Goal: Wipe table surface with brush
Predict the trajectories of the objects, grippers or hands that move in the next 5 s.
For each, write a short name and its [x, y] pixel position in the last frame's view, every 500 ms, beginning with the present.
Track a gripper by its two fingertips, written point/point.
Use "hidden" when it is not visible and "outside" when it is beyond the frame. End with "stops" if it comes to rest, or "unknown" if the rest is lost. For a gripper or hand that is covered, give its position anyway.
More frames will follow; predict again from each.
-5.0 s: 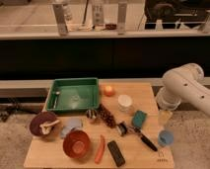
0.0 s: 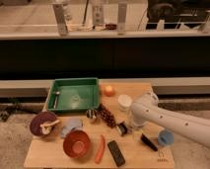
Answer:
black-handled brush: [137, 135] [137, 135] [137, 135] [137, 136] [137, 136] [137, 136] [137, 136] [138, 137] [139, 138] [136, 136] [127, 135]
blue plastic cup: [166, 138] [166, 138] [166, 138] [166, 138] [166, 138] [166, 138] [166, 138] [167, 137] [170, 135] [173, 141] [176, 156]
green sponge: [139, 119] [139, 119] [139, 119] [140, 118] [140, 118] [142, 118] [143, 118] [143, 117] stops
robot's right gripper: [136, 138]/[128, 117] [134, 136]/[127, 118] [132, 133]/[128, 121] [136, 138]/[128, 118] [137, 138]/[130, 118] [141, 139]/[134, 118] [141, 140]/[135, 120] [139, 136]/[136, 126] [138, 134]/[136, 128] [132, 132]/[130, 127] [127, 126]/[127, 125]

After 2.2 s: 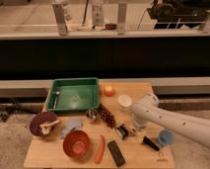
black-handled brush: [137, 136] [137, 136] [137, 136] [138, 137] [139, 137] [132, 136] [134, 133] [147, 131] [152, 136] [157, 141] [158, 133]
blue plastic cup: [166, 138] [166, 138] [166, 138] [168, 136] [172, 135] [175, 147] [176, 156] hidden hidden hidden hidden
robot's right gripper: [139, 139]/[132, 118] [141, 140]/[135, 119] [140, 139]/[135, 122] [139, 135]/[136, 126] [138, 134]/[136, 128] [127, 129]/[126, 127] [131, 125]/[131, 124] [150, 125]/[150, 123] [153, 133]/[152, 131] [158, 135]/[158, 134] [160, 128]/[160, 126]

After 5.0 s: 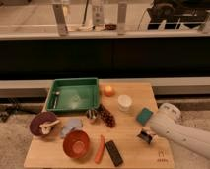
black-handled brush: [158, 133] [156, 127] [153, 133] [150, 139] [152, 141] [162, 139] [166, 135] [157, 138] [148, 143] [154, 151] [161, 150]
robot's right gripper: [160, 128]/[160, 126] [156, 122]/[156, 120] [150, 124]/[149, 123] [144, 130]/[144, 128] [152, 139]/[152, 137] [168, 138]/[167, 136] [168, 129]/[167, 127] [150, 124]/[150, 122] [147, 136]/[146, 135] [153, 146]/[153, 145] [164, 145]/[163, 143]

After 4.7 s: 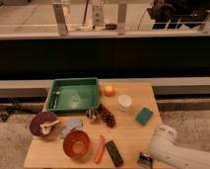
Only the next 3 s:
black-handled brush: [157, 154] [163, 148] [158, 140] [154, 133] [146, 135] [144, 144] [149, 149]
robot's right gripper: [159, 147]/[159, 146] [164, 140]/[163, 139] [163, 128]/[162, 126] [154, 124]/[153, 123] [140, 128]/[140, 127] [143, 142]/[142, 140] [155, 143]/[154, 142]

